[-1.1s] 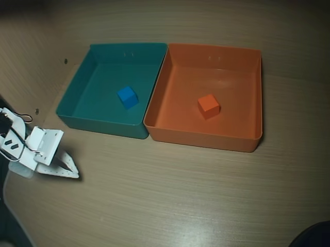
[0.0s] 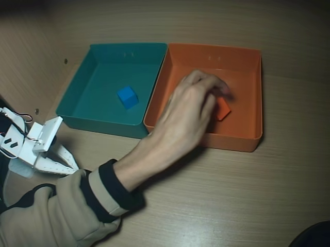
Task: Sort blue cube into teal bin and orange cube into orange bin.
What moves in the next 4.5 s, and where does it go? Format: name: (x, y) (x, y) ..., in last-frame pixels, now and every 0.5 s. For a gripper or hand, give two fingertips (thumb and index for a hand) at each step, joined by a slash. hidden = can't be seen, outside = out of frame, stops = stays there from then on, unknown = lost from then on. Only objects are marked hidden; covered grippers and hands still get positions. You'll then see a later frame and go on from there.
orange cube: (220, 109) (233, 119) (225, 102) hidden (162, 197) (162, 197) hidden hidden hidden hidden
human hand: (212, 97)/(228, 94) (247, 128)/(239, 110) (211, 154)/(217, 131) (168, 238)/(190, 210) outside outside outside outside outside outside
gripper: (79, 176)/(80, 175) (79, 176)/(79, 176) (79, 176)/(79, 176) (79, 176)/(80, 175) (78, 176)/(86, 159) (92, 174)/(106, 146) (131, 198)/(140, 168) (153, 217)/(161, 187) (158, 221)/(164, 195) (159, 219)/(162, 206)

